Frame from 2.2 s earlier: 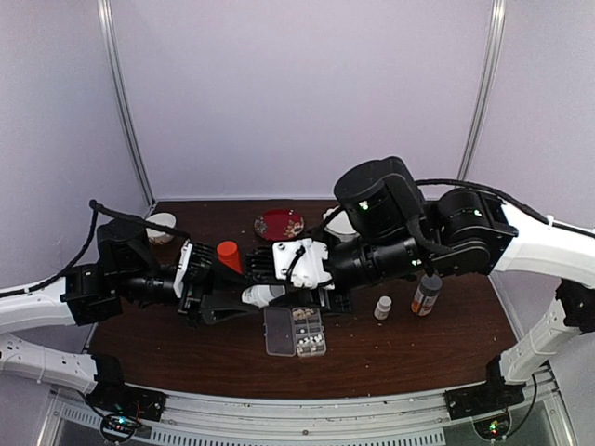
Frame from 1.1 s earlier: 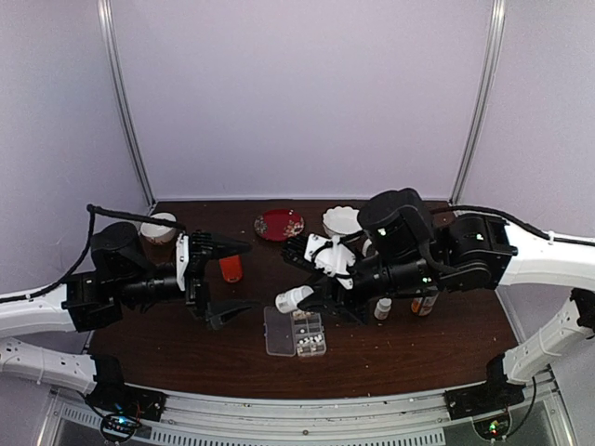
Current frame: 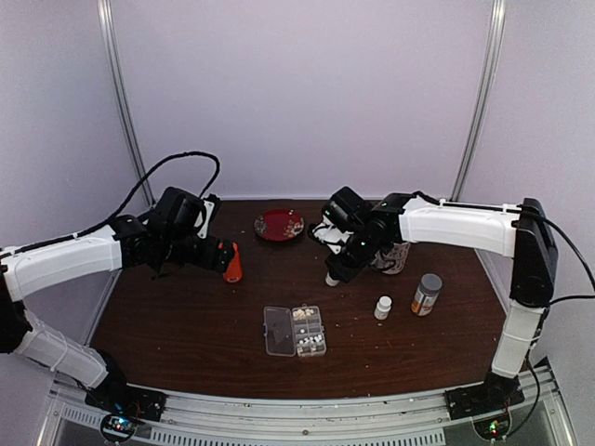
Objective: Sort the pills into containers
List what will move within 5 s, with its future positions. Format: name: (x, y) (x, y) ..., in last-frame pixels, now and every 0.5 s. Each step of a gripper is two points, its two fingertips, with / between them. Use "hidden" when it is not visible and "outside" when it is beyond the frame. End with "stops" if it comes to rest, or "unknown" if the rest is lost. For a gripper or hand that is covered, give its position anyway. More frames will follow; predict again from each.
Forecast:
orange pill bottle: (231, 264) (231, 264) (231, 264) (231, 264) (237, 249) (249, 195) (265, 192) (280, 197) (280, 201) (277, 212) (281, 218)
orange bottle cap: (227, 249) (227, 249) hidden hidden (234, 220) (227, 181) (237, 176) (247, 178) (247, 181) (244, 196) (248, 206)
robot's left gripper: (199, 243)/(233, 253) (200, 246)/(234, 254) (213, 243)/(242, 250) (214, 250)/(241, 255) (219, 251)/(235, 254) (226, 186)/(236, 185) (251, 185)/(248, 186) (255, 185)/(249, 187) (250, 189)/(243, 192) (249, 193)/(246, 194) (251, 206)/(252, 203)
robot's right gripper: (335, 274)/(342, 267) (324, 278)/(333, 269) (319, 274)/(335, 257) (323, 245)/(340, 228) (323, 252)/(339, 236) (320, 236)/(336, 217) (291, 221)/(309, 201) (293, 212)/(304, 198) (293, 218)/(303, 201) (290, 230)/(300, 212) (293, 240)/(305, 210)

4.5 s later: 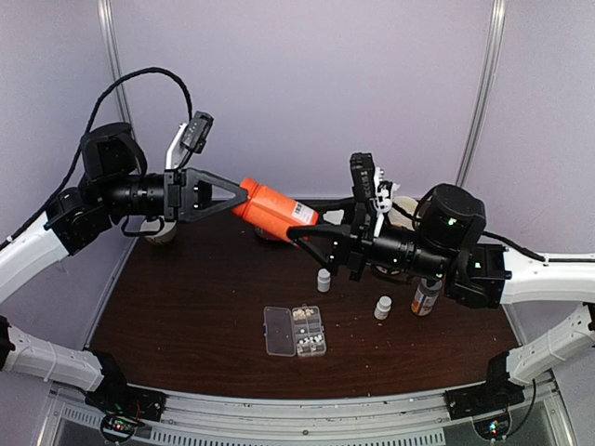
orange pill bottle: (277, 213) (282, 218) (295, 226) (308, 233) (298, 254) (286, 262) (282, 265) (286, 254) (302, 220) (318, 247) (333, 274)
orange bottle cap: (244, 197) (248, 207) (260, 215) (272, 222) (262, 246) (248, 254) (244, 258) (247, 249) (265, 210) (250, 240) (236, 270)
robot's left gripper: (250, 194)/(247, 195) (251, 206)/(252, 203) (254, 231)/(258, 213) (223, 159)/(223, 173) (238, 214)/(225, 285) (248, 225)/(238, 283) (253, 239)/(246, 275) (256, 233)/(248, 271) (265, 209)/(268, 219) (239, 196)/(242, 178) (213, 249)/(227, 247)
robot's right gripper: (290, 231)/(300, 212) (293, 240)/(306, 209) (301, 254)/(312, 224) (330, 245)/(345, 214) (318, 272)/(321, 247) (304, 274)/(306, 251) (301, 277)/(303, 254) (306, 270)/(309, 238) (317, 240)/(329, 205) (328, 241)/(345, 211) (351, 270)/(365, 244)

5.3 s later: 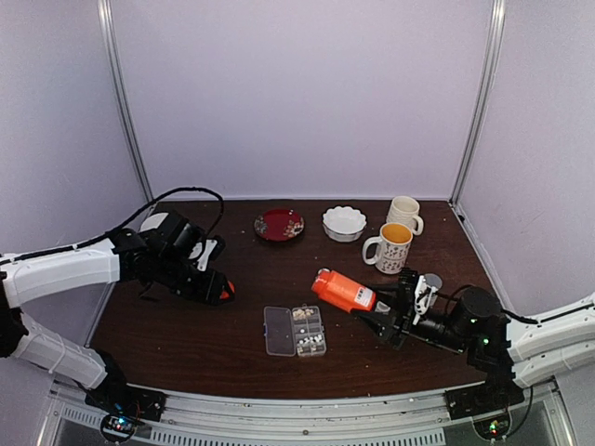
orange pill bottle: (344, 292) (341, 304) (335, 321) stops
orange bottle cap: (226, 291) (232, 296) (236, 302) (237, 304) (239, 307) (239, 309) (240, 310) stops
robot's left gripper: (215, 294)/(232, 297) (222, 302)/(238, 306) (225, 306)/(241, 310) (227, 308)/(243, 312) (228, 310)/(244, 315) (229, 312)/(245, 317) (230, 313)/(246, 318) stops
robot's right gripper: (354, 309)/(365, 288) (343, 327)/(353, 312) (342, 332)/(353, 317) (340, 326)/(352, 313) stops

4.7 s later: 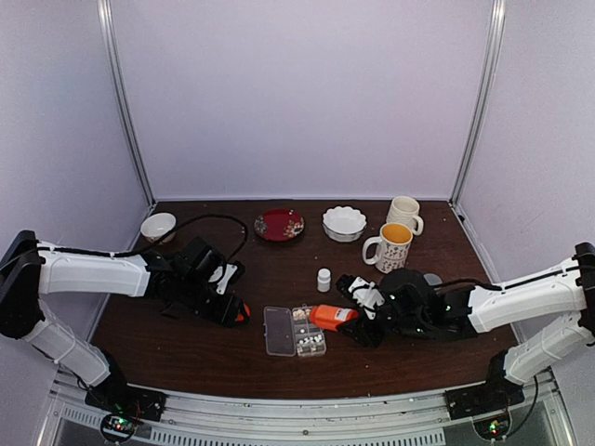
orange pill bottle: (334, 319) (335, 316) (332, 319) (332, 318) (330, 317) (336, 296) (343, 274) (366, 224) (414, 138) (325, 191) (314, 204)
orange bottle cap: (242, 313) (243, 314) (244, 313) (244, 313) (244, 313) (244, 289) (243, 264) (239, 226) (227, 198) (233, 192) (240, 197)
robot's left gripper: (231, 316)/(247, 321) (232, 316)/(248, 321) (233, 316)/(248, 321) (233, 316)/(249, 321) (234, 316)/(249, 321) (235, 312)/(251, 317) (238, 279)/(253, 283) (239, 229)/(246, 228) (232, 204)/(228, 201) (247, 200)/(237, 197) (256, 206)/(246, 204)
robot's right gripper: (339, 327)/(351, 311) (339, 325)/(352, 309) (337, 327)/(349, 310) (337, 326)/(349, 309) (335, 326)/(348, 310) (338, 324)/(350, 309) (348, 301)/(360, 284) (370, 245)/(383, 223) (434, 170)/(444, 147) (329, 228)/(340, 196) (314, 245)/(325, 213)

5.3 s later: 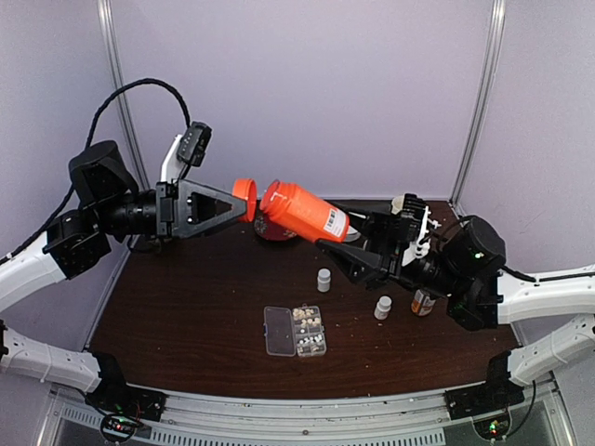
orange pill bottle: (306, 213) (287, 215) (286, 226) (290, 237) (289, 239) (283, 244) (285, 245) (292, 240) (299, 236) (309, 232) (320, 229)
orange bottle cap: (244, 200) (239, 198) (247, 216) (254, 228) (256, 229) (249, 234) (249, 235) (257, 231) (264, 227) (273, 224) (285, 222)
robot's left gripper: (254, 207)/(245, 206) (253, 209)/(244, 208) (255, 229)/(253, 228) (262, 243)/(262, 235) (260, 245)/(264, 233) (261, 227)/(260, 238) (250, 243)/(240, 277) (251, 232)/(246, 245) (250, 211)/(245, 229) (201, 199)/(220, 257) (223, 195)/(234, 229)
robot's right gripper: (320, 239)/(331, 207) (302, 245)/(312, 211) (302, 252)/(311, 216) (301, 260)/(312, 227) (300, 261)/(311, 232) (299, 253)/(306, 220) (295, 283)/(289, 264) (299, 259)/(296, 253) (302, 242)/(299, 242) (340, 243)/(337, 229) (352, 244)/(354, 216)

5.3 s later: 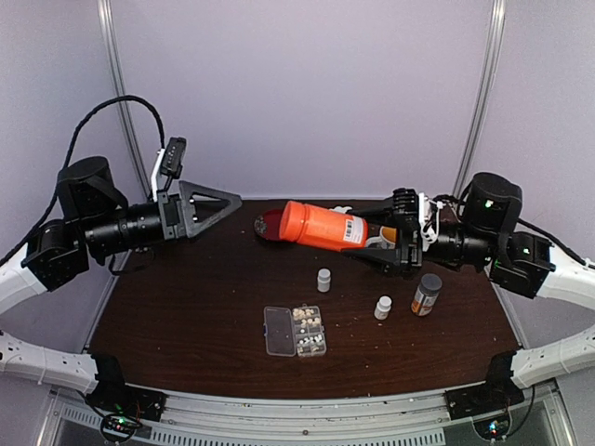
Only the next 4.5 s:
orange pill bottle: (326, 228) (302, 236) (296, 238) (290, 239) (287, 233) (285, 232) (282, 239) (264, 245) (245, 251) (232, 255)
orange bottle cap: (291, 221) (266, 232) (260, 235) (255, 235) (251, 227) (248, 225) (247, 231) (236, 236) (225, 241) (218, 244)
robot's left gripper: (232, 213)/(240, 202) (251, 242)/(257, 207) (257, 245)/(261, 213) (258, 241)/(260, 221) (257, 227)/(259, 213) (260, 208)/(256, 232) (258, 219)/(250, 257) (254, 226)/(247, 263) (238, 240)/(236, 271) (211, 252)/(220, 269)
robot's right gripper: (343, 249)/(348, 215) (319, 257)/(324, 220) (308, 258)/(312, 223) (307, 257)/(311, 222) (304, 249)/(307, 215) (304, 249)/(304, 220) (303, 257)/(301, 231) (299, 264)/(297, 236) (319, 273)/(324, 227) (323, 273)/(340, 237)

